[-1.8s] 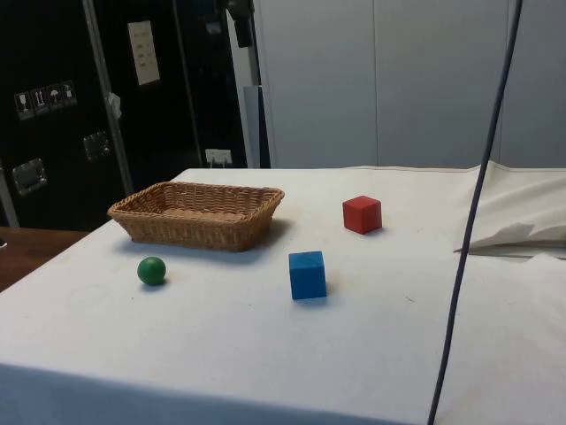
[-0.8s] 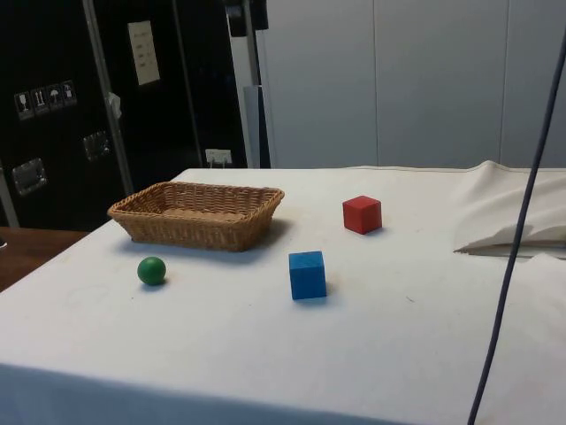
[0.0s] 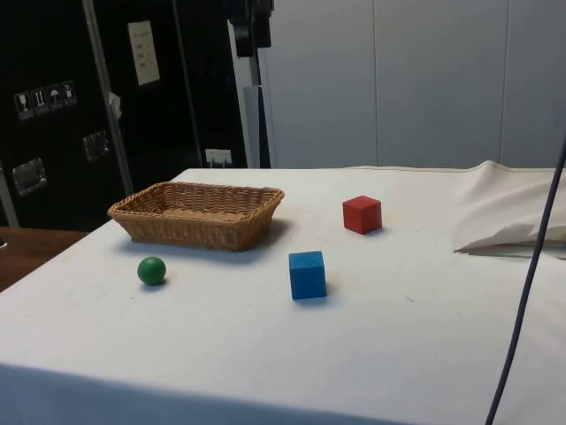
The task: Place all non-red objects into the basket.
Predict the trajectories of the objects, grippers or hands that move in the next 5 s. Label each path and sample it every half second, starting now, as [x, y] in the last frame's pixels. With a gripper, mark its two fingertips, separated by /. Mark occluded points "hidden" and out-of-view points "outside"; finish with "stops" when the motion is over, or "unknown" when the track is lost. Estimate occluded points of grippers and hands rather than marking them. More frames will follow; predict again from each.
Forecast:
black robot gripper: [246, 55]/[263, 46] [253, 85]/[265, 73] [266, 119]/[270, 105] [277, 155]/[275, 138] [284, 197]/[281, 175] [298, 227]/[292, 204] [308, 249]/[297, 224] [310, 270]/[299, 242] [311, 283]/[301, 255] [312, 284]/[302, 260] [312, 285]/[304, 265]

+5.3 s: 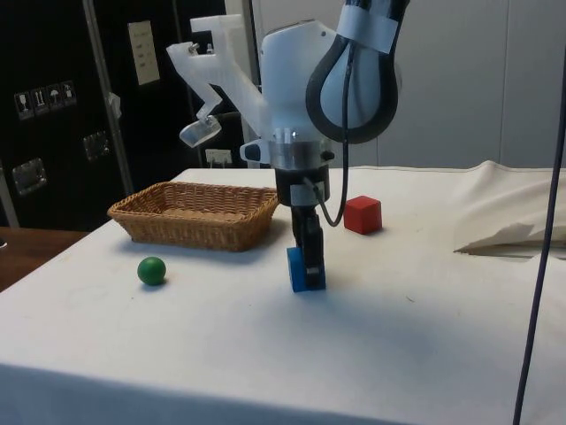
blue cube: [306, 269] [304, 259] [297, 230] [281, 200] [255, 176] [230, 165] [216, 162] [215, 167] [218, 174] [225, 197] [225, 213]
black robot gripper: [312, 286]/[305, 267] [310, 276]/[303, 257] [303, 247]/[296, 230] [287, 218]/[282, 203] [260, 193]/[257, 181] [234, 182]/[233, 170] [218, 178]/[218, 167] [218, 182]/[216, 172] [220, 190]/[218, 180] [227, 211]/[225, 200] [227, 213]/[224, 198]

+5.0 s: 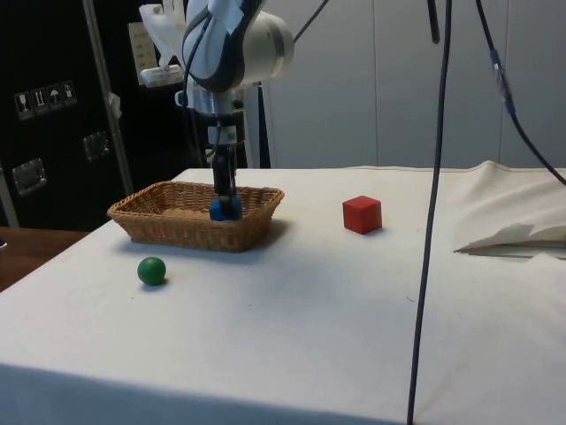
black robot gripper: [227, 213]/[224, 198] [214, 195]/[214, 182] [200, 181]/[204, 168] [184, 181]/[191, 168] [171, 186]/[183, 173] [161, 195]/[176, 180] [152, 211]/[170, 194] [140, 235]/[164, 216] [131, 251]/[158, 230] [135, 264]/[161, 241] [138, 273]/[163, 249]

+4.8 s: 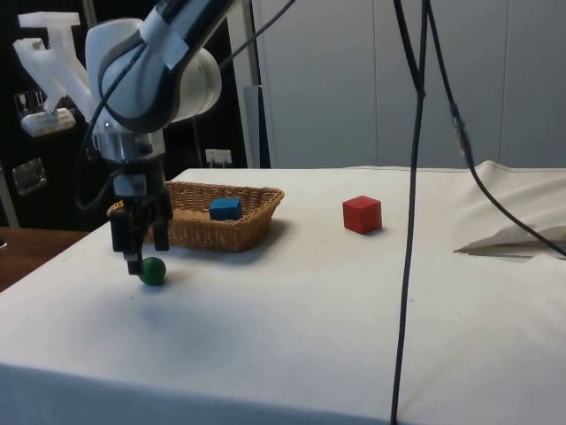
green ball: [151, 271] [151, 271] [151, 271] [152, 271] [148, 247] [146, 217] [150, 193] [164, 188] [182, 187] [186, 199] [189, 212]
black robot gripper: [136, 273]/[162, 249] [140, 273]/[164, 249] [140, 279]/[164, 253] [145, 280]/[160, 263] [141, 257]/[154, 246] [140, 228]/[153, 217] [144, 203]/[157, 193] [157, 196]/[170, 187] [176, 194]/[188, 186] [180, 206]/[192, 197] [180, 213]/[196, 202]

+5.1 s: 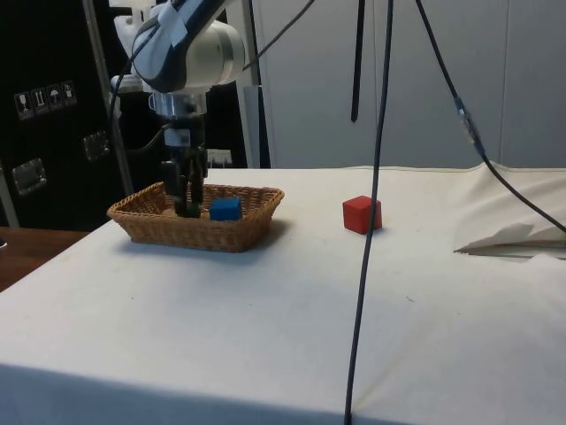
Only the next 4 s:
black robot gripper: [180, 213]/[197, 202] [177, 204]/[198, 192] [177, 179]/[201, 170] [175, 157]/[200, 152] [177, 143]/[201, 140] [181, 131]/[204, 129] [203, 131]/[222, 131] [219, 132]/[237, 132] [222, 136]/[240, 136]

